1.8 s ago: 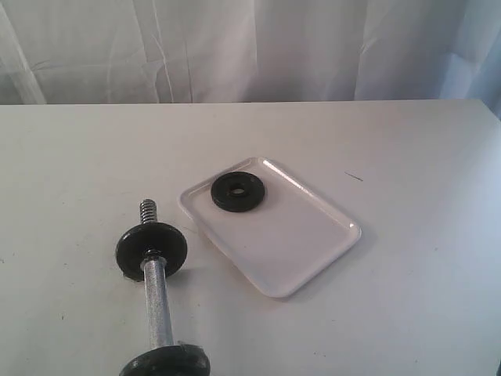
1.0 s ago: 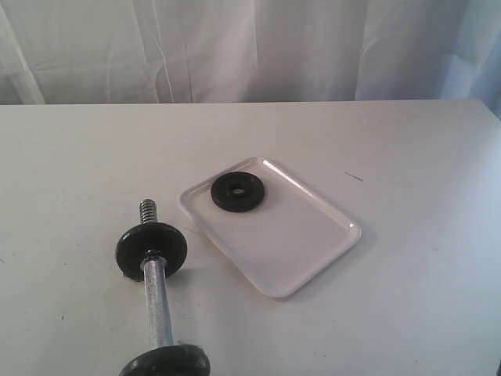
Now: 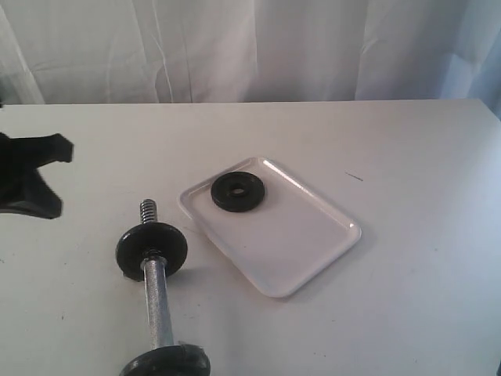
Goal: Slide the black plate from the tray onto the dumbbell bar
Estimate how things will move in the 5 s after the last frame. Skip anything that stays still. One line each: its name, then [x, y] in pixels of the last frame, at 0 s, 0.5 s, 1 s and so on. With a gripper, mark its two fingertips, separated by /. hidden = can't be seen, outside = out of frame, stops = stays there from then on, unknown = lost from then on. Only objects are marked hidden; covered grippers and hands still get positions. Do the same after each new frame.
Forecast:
chrome dumbbell bar with plates: [158, 300] [158, 300] [158, 300] [158, 300] [158, 300] [158, 300] [159, 300] [162, 300] [148, 297] [133, 291] [124, 296]
robot's left gripper: [55, 211]/[59, 209] [136, 259]/[139, 258] [158, 272]/[161, 270] [137, 291]/[167, 277] [130, 300]/[186, 272] [146, 299]/[197, 269] [157, 296]/[201, 269] [169, 292]/[191, 278] [161, 286]/[185, 283] [157, 260]/[180, 263] [149, 263]/[171, 271]

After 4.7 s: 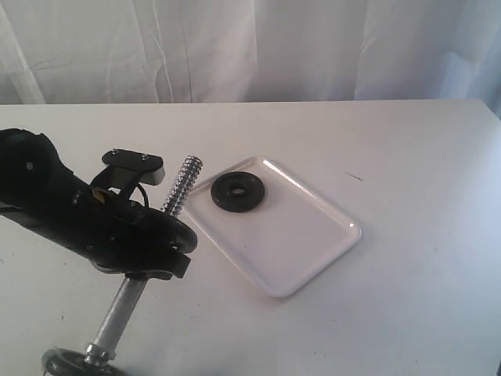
chrome dumbbell bar with plates: [131, 290] [120, 300] [110, 309] [106, 313] [106, 312] [93, 287] [81, 278] [80, 276] [72, 273] stops
robot's left gripper: [154, 261]/[176, 266] [146, 268]/[167, 279] [139, 288]/[156, 304] [139, 287]/[156, 304] [140, 284]/[157, 301] [124, 263]/[143, 276] [107, 250]/[127, 260] [104, 248]/[124, 259] [99, 244]/[118, 257] stops
robot's right gripper: outside outside outside outside outside outside [408, 71]/[408, 71] [223, 169]/[276, 144] [206, 193]/[253, 168] [210, 203]/[255, 176] [215, 206]/[257, 177]

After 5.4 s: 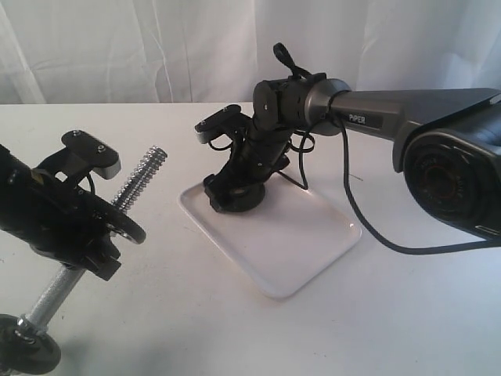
black weight plate: [238, 191] [238, 191] [240, 197] [255, 189] [236, 140] [199, 123] [175, 137] [171, 140] [161, 141] stops
chrome dumbbell bar with plates: [72, 273] [72, 273] [72, 273] [71, 273] [67, 273] [65, 271] [65, 270] [65, 266] [65, 266] [65, 266] [66, 262]
robot's left gripper: [99, 244]/[118, 257] [99, 244]/[118, 257] [99, 244]/[118, 257] [98, 244]/[117, 257] [94, 246]/[113, 259] [95, 243]/[113, 257] [95, 240]/[113, 254] [96, 236]/[114, 250] [96, 236]/[114, 250] [96, 236]/[114, 250] [97, 231]/[115, 245]
robot's right gripper: [215, 207]/[258, 179] [217, 205]/[258, 180] [215, 210]/[258, 188] [230, 193]/[277, 189] [214, 120]/[249, 152] [180, 100]/[216, 138] [142, 119]/[187, 152] [143, 117]/[188, 151] [126, 124]/[174, 154] stops

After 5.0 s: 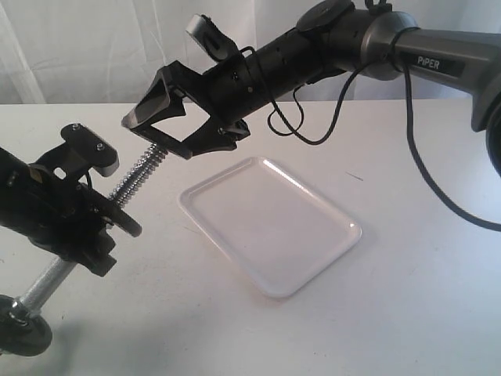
black weight plate: [159, 139] [160, 136] [160, 130] [160, 125] [160, 125] [160, 126] [160, 130] [158, 138] [147, 153] [134, 167] [120, 179]
chrome dumbbell bar with plates: [66, 262] [67, 256] [70, 250] [71, 245] [71, 245] [71, 245] [71, 244] [73, 247] [73, 247] [74, 249] [78, 254]
robot's left gripper: [97, 231]/[115, 245] [98, 225]/[117, 238] [100, 218]/[119, 231] [102, 212]/[121, 224] [102, 212]/[121, 224] [101, 213]/[121, 226] [101, 213]/[121, 225] [101, 213]/[121, 225] [101, 214]/[121, 225] [101, 216]/[121, 228] [98, 220]/[119, 230]
robot's right gripper: [127, 125]/[175, 152] [128, 124]/[175, 148] [127, 118]/[174, 144] [127, 112]/[174, 138] [127, 112]/[173, 137] [128, 114]/[175, 138] [128, 115]/[175, 138] [128, 125]/[176, 145] [128, 127]/[175, 147] [126, 135]/[174, 155] [210, 64]/[216, 65]

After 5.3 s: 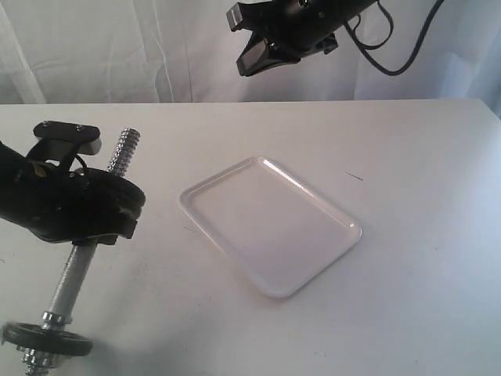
black weight plate: [112, 186] [113, 189] [115, 192] [114, 197] [114, 199] [115, 200] [126, 196] [146, 188] [153, 185] stops
chrome dumbbell bar with plates: [81, 257] [110, 253] [140, 249] [149, 250] [146, 252] [146, 252] [155, 243] [177, 231] [185, 227] stops
robot's left gripper: [97, 229]/[121, 231] [117, 246]/[140, 233] [132, 234]/[149, 215] [131, 232]/[145, 212] [131, 231]/[147, 212] [133, 235]/[149, 216] [132, 233]/[152, 208] [133, 219]/[153, 193] [143, 211]/[145, 208] [144, 214]/[145, 211] [130, 157]/[133, 155]
robot's right gripper: [242, 71]/[242, 71] [243, 84]/[243, 84] [244, 86]/[244, 86] [244, 91]/[244, 91] [244, 93]/[244, 93] [244, 94]/[245, 94] [245, 94]/[245, 94] [245, 94]/[245, 94] [245, 94]/[245, 94] [245, 94]/[245, 94] [299, 46]/[299, 46]

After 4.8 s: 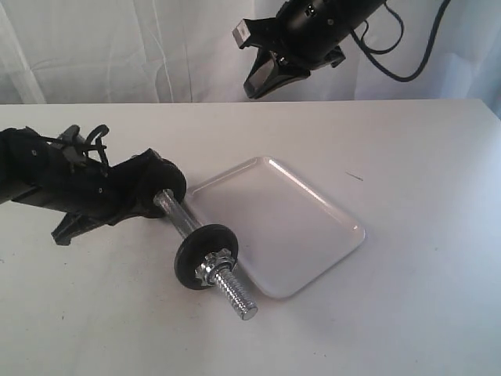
robot's left gripper: [144, 209]/[146, 207] [58, 95]/[62, 95] outside outside outside outside outside outside outside outside outside
robot's right gripper: [250, 93]/[250, 93] [361, 9]/[362, 9] [432, 155]/[432, 154] [472, 171]/[472, 171] outside outside stops

